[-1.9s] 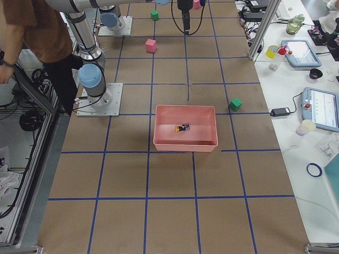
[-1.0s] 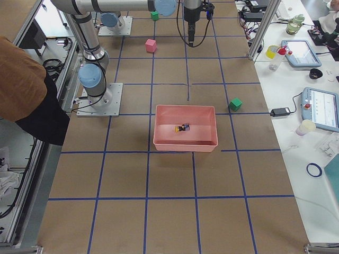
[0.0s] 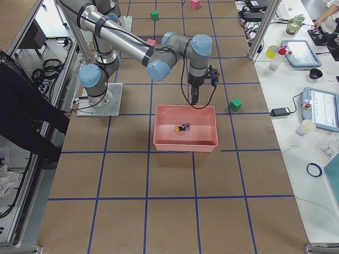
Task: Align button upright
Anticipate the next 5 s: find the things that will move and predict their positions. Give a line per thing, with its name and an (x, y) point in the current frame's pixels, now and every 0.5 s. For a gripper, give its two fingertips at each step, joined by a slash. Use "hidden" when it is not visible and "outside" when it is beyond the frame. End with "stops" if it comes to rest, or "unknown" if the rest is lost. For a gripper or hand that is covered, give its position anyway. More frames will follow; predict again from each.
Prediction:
yellow-capped black push button: (182, 128) (182, 128) (182, 128) (182, 128) (182, 128) (182, 128) (182, 128) (182, 128) (182, 128) (183, 127) (188, 123)
robot's right gripper: (194, 89)/(193, 102) (188, 110)/(188, 124) (187, 115)/(187, 128) (186, 115)/(187, 129) (186, 116)/(187, 130) (185, 118)/(187, 131) (184, 119)/(187, 132) (184, 120)/(187, 133) (183, 121)/(185, 133) (183, 124)/(184, 130) (187, 123)/(188, 128)

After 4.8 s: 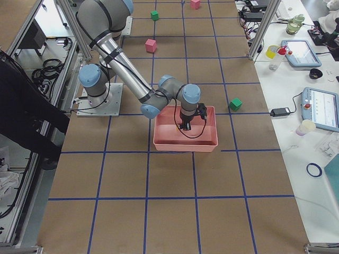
yellow-capped black push button: (184, 126) (196, 117) (199, 95) (197, 65) (194, 49) (189, 51) (184, 52) (181, 53) stops
robot's right gripper: (184, 125)/(185, 129) (196, 117)/(198, 122) (208, 89)/(209, 94) (203, 59)/(204, 63) (193, 45)/(193, 49) (185, 49)/(186, 52) (183, 51)/(183, 54) (181, 52)/(181, 55) (180, 53)/(180, 56) (179, 52)/(180, 57) (183, 41)/(185, 50)

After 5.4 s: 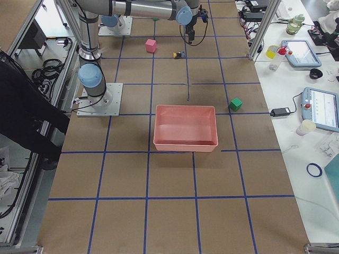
robot's left gripper: outside outside outside (180, 7)/(180, 13) (178, 24)/(178, 29) (178, 36)/(180, 41) (177, 45)/(179, 51) (175, 49)/(178, 54) (175, 50)/(177, 56) (175, 53)/(177, 57) (175, 54)/(177, 56)

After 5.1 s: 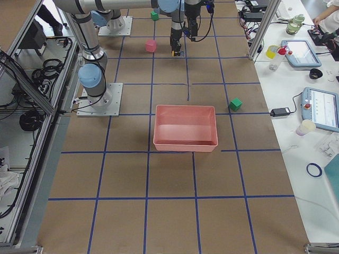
robot's left gripper: (174, 53)/(176, 56) (170, 51)/(173, 54) (174, 49)/(179, 50) (175, 47)/(180, 48) (175, 49)/(180, 50) (175, 49)/(180, 50) (175, 50)/(180, 51) (174, 50)/(180, 52) (175, 44)/(187, 47) (183, 30)/(196, 32) (190, 6)/(199, 9)

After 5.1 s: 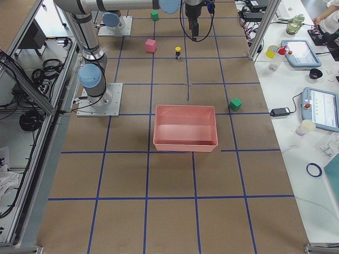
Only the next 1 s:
robot's left gripper: (190, 1)/(199, 4) outside outside

